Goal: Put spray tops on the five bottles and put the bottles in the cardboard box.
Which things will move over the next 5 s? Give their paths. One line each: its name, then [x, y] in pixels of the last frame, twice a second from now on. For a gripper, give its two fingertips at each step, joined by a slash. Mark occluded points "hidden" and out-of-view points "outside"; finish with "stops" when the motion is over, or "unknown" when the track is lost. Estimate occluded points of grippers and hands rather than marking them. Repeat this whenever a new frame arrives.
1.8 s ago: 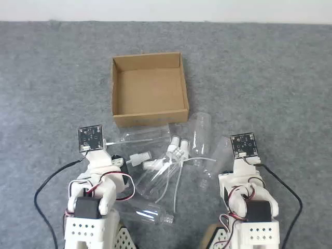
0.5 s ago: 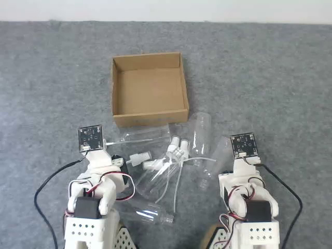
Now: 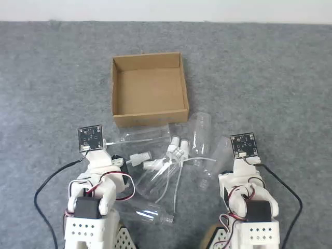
right gripper: [228, 171]/[234, 171] [228, 171]/[234, 171] [228, 171]/[234, 171] [221, 172]/[227, 171] [231, 164]/[237, 163] [246, 153]/[251, 153] [257, 142]/[263, 142] [248, 133]/[256, 131] [227, 135]/[239, 128] [218, 154]/[229, 141] [216, 166]/[221, 147]

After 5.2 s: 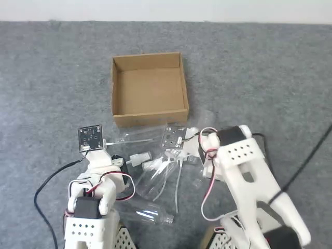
clear plastic bottle: [216, 162] [216, 162] hidden hidden [234, 158] [234, 158] [237, 158] hidden hidden [211, 139] [209, 143]
right gripper: [215, 169]/[217, 148] [214, 173]/[213, 150] [216, 174]/[217, 152] [219, 172]/[223, 150] [222, 170]/[230, 148] [224, 169]/[232, 147] [226, 170]/[235, 147] [220, 162]/[238, 143] [202, 142]/[225, 127] [191, 137]/[216, 123] [190, 141]/[215, 125]

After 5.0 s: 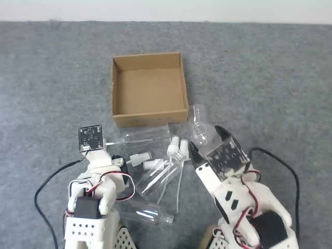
clear plastic bottle: [209, 143] [209, 145] [210, 144] [211, 142] [213, 141] [213, 141] [213, 141] [221, 138] stops
left gripper: [108, 156]/[114, 155] [108, 156]/[114, 155] [108, 151]/[113, 150] [108, 140]/[112, 140] [108, 130]/[111, 129] [105, 141]/[113, 143] [123, 145]/[135, 154] [131, 149]/[139, 162] [133, 151]/[141, 166] [131, 152]/[138, 168] [132, 152]/[137, 165]
right gripper: [190, 141]/[215, 125] [190, 143]/[214, 128] [191, 141]/[216, 127] [193, 138]/[217, 126] [195, 134]/[219, 124] [195, 134]/[219, 124] [196, 134]/[220, 123] [204, 130]/[229, 123] stops

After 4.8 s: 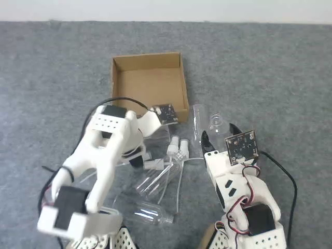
clear plastic bottle: [221, 138] [221, 138] [221, 138] [221, 138] [221, 138] [211, 141] [198, 146] [195, 147] [192, 145] stops
white spray top: [132, 161] [132, 157] [130, 149] hidden hidden [130, 91] [126, 76] [150, 68] [166, 63] [175, 72] [174, 75]
left gripper: [131, 152]/[138, 167] [133, 153]/[137, 162] [132, 145]/[136, 153] [129, 134]/[133, 140] [129, 114]/[137, 118] [128, 91]/[140, 93] [119, 69]/[138, 69] [142, 59]/[163, 59] [157, 54]/[181, 53] [167, 61]/[189, 62] [165, 64]/[188, 65]
right gripper: [204, 130]/[229, 123] [204, 130]/[229, 123] [204, 130]/[229, 123] [204, 130]/[229, 123] [204, 130]/[229, 123] [194, 135]/[219, 125] [180, 143]/[203, 129] [176, 144]/[200, 131] [174, 141]/[198, 129] stops

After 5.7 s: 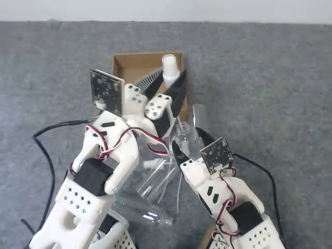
clear plastic bottle: [190, 145] [190, 145] [200, 139] [200, 139] [203, 137] [205, 137] [204, 138] [204, 138] [203, 138] [202, 140] [201, 142]
white spray top: [173, 81] [183, 92] [186, 96] [191, 105] [193, 107] [191, 118] [190, 120] [189, 121] [188, 121] hidden hidden
left gripper: [163, 69]/[186, 70] [175, 80]/[197, 84] [177, 87]/[199, 90] [183, 96]/[203, 100] [186, 96]/[206, 101] [193, 97]/[211, 104] [193, 97]/[202, 101] [192, 96]/[204, 102] [190, 96]/[207, 102] [190, 95]/[206, 101] [188, 93]/[204, 100]
right gripper: [173, 140]/[196, 127] [173, 141]/[196, 127] [184, 134]/[206, 121] [184, 134]/[206, 121] [186, 133]/[209, 121] [189, 133]/[212, 120] [188, 134]/[212, 122] [187, 135]/[210, 121] [186, 136]/[209, 121] [184, 140]/[207, 123] [183, 143]/[205, 125]

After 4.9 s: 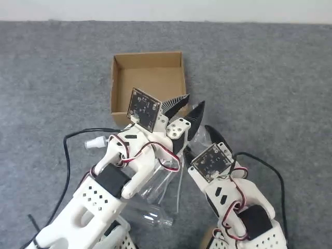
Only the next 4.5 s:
clear plastic bottle: [201, 142] [201, 142] [202, 141] [204, 138] stops
white spray top: hidden [188, 130] [190, 127] [195, 122] [197, 119] [195, 119] [194, 119] [195, 118] [196, 118] [197, 116]
left gripper: [189, 94]/[205, 101] [183, 89]/[199, 95] [178, 90]/[194, 95] [174, 94]/[189, 99] [169, 96]/[183, 102] [160, 97]/[176, 103] [156, 101]/[173, 107] [168, 114]/[184, 121] [171, 116]/[186, 124] [159, 102]/[174, 107]
right gripper: [183, 143]/[205, 125] [183, 143]/[205, 125] [185, 140]/[207, 124] [188, 135]/[211, 121] [189, 132]/[212, 119] [188, 132]/[211, 118] [187, 131]/[210, 118] [188, 131]/[211, 118] [188, 131]/[212, 118] [187, 129]/[211, 118]

